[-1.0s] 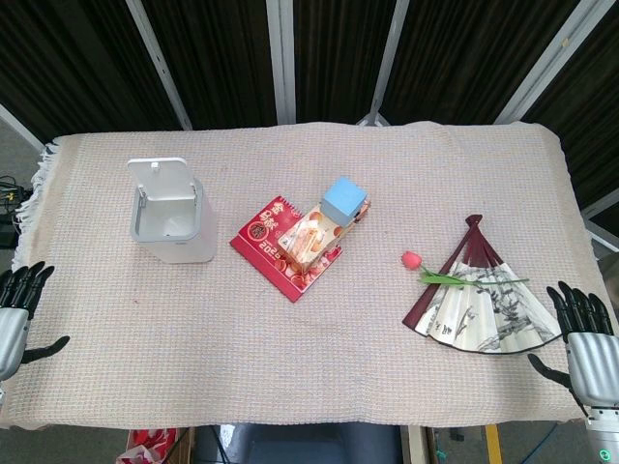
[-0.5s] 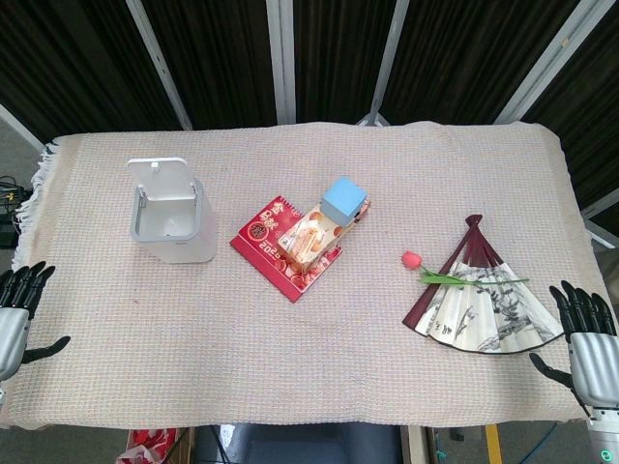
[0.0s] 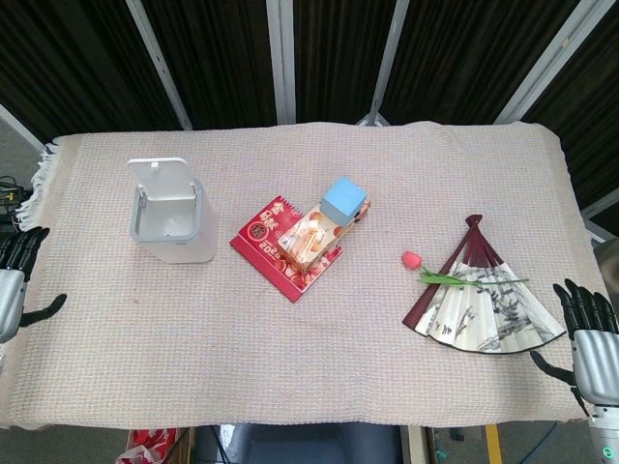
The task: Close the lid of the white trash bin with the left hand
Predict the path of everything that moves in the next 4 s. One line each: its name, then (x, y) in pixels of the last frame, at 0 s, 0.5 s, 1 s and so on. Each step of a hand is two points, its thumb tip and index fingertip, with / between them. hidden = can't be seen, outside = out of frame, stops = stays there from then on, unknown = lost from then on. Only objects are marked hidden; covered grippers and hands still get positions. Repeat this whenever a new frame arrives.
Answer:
white trash bin lid: (162, 179) (162, 179) (162, 179) (162, 181) (162, 190) (165, 202) (167, 207) stops
left robot hand: (65, 296)/(48, 229) (81, 207)/(88, 160) (132, 173)/(139, 137) (151, 175)/(164, 160) (151, 192)/(165, 185) (152, 216)/(167, 210) (152, 228)/(169, 216) (155, 233)/(171, 217) (157, 232)/(173, 217)

